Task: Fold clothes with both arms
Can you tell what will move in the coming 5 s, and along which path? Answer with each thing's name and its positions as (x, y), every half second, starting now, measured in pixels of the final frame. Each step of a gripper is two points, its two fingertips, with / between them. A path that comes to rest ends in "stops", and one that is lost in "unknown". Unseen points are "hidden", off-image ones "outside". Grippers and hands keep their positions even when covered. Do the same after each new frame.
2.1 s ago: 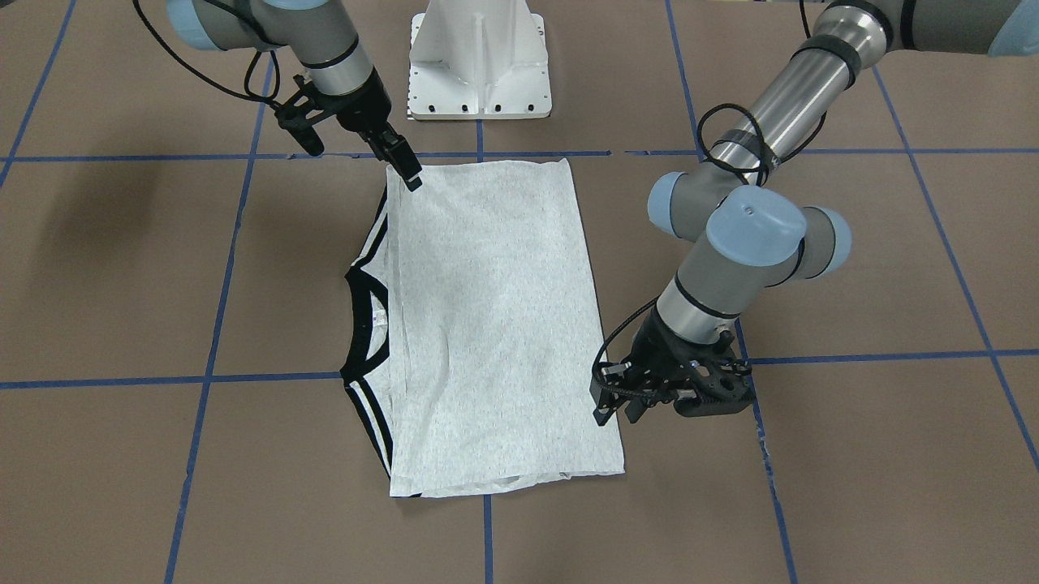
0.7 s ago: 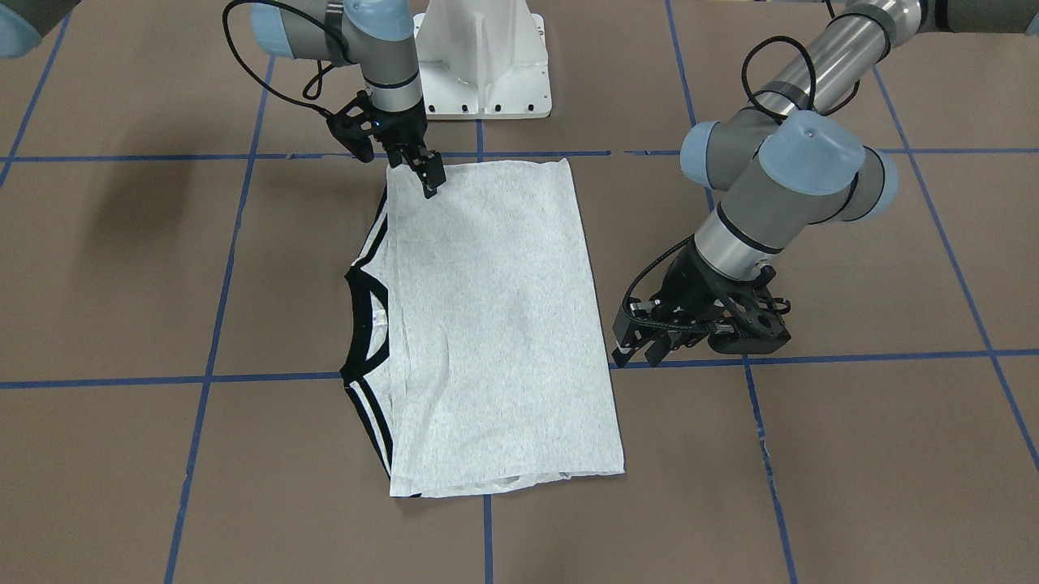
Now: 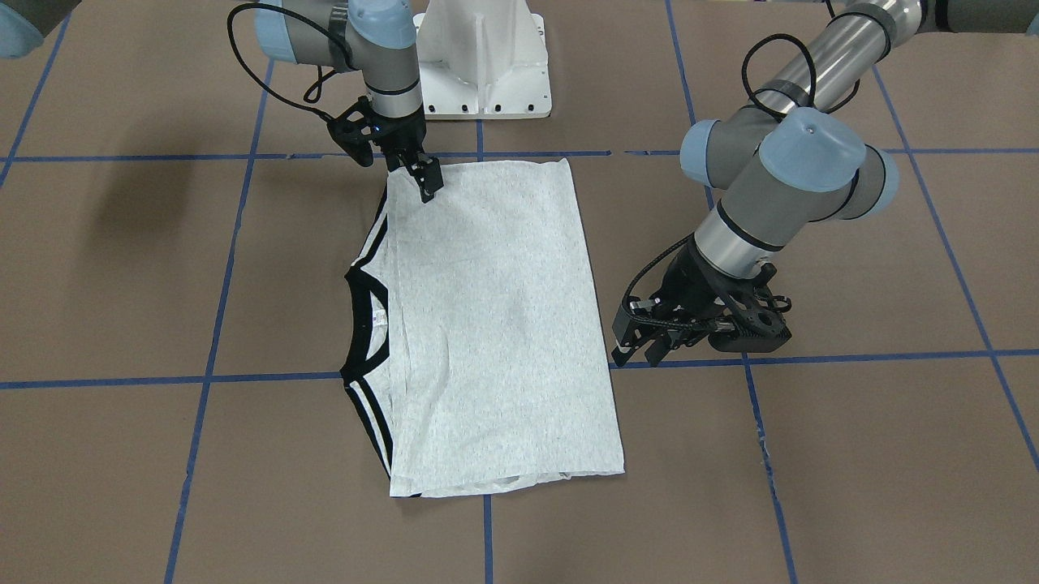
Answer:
grey shirt with black trim: (484, 334) (484, 334) (484, 334) (482, 329) (480, 323) (477, 317) (474, 311) stops
robot's left gripper: (647, 363)/(616, 363) (647, 363)/(616, 362) (651, 361)/(620, 361) (659, 346)/(629, 346) (613, 249)/(589, 250) (578, 191)/(557, 195) (567, 165)/(546, 171) (571, 154)/(549, 161) (571, 148)/(551, 155) stops
robot's right gripper: (426, 201)/(395, 173) (419, 200)/(401, 183) (414, 192)/(411, 189) (415, 184)/(412, 181) (414, 172)/(411, 169) (414, 164)/(411, 161) stops

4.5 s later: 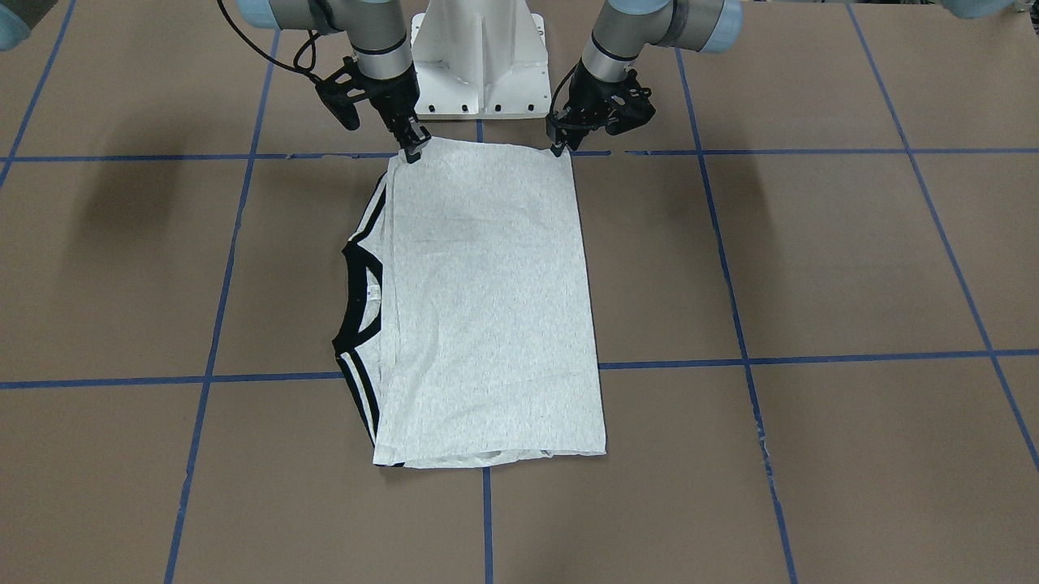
robot's left gripper: (569, 150)/(554, 156) (567, 153)/(557, 156) (562, 149)/(561, 149) (556, 100)/(555, 100) (575, 112)/(575, 112) (586, 189)/(586, 189) (589, 265)/(588, 265) (600, 333)/(599, 333) (665, 418)/(644, 422) (694, 425)/(661, 427) (773, 396)/(739, 390)
robot's right gripper: (414, 162)/(411, 159) (413, 162)/(411, 159) (414, 161)/(411, 158) (408, 130)/(406, 127) (398, 132)/(396, 129) (397, 189)/(395, 185) (409, 268)/(407, 264) (412, 332)/(409, 327) (370, 428)/(336, 389) (289, 459)/(244, 419) (121, 440)/(66, 414)

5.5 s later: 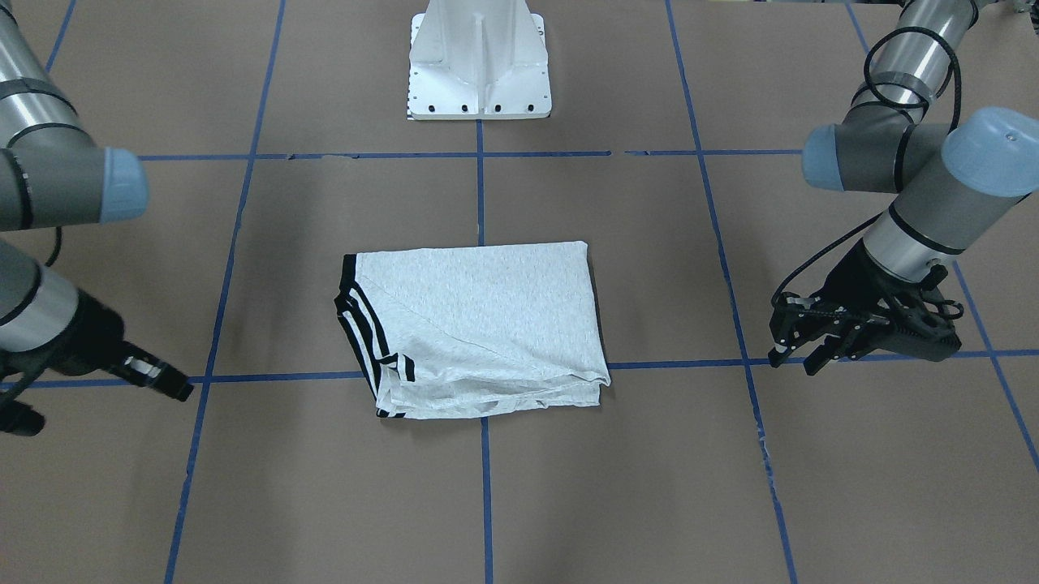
robot's left gripper: (805, 372)/(772, 364) (812, 359)/(779, 350) (812, 358)/(779, 350) (813, 358)/(780, 350) (857, 347)/(824, 338) (952, 324)/(915, 314) outside/(1007, 298) outside outside outside outside
robot's right gripper: (191, 394)/(154, 378) (349, 332)/(349, 332) (416, 351)/(416, 351) (419, 393)/(419, 393) (361, 444)/(361, 444) (200, 417)/(200, 417) (13, 310)/(13, 310) outside outside outside outside

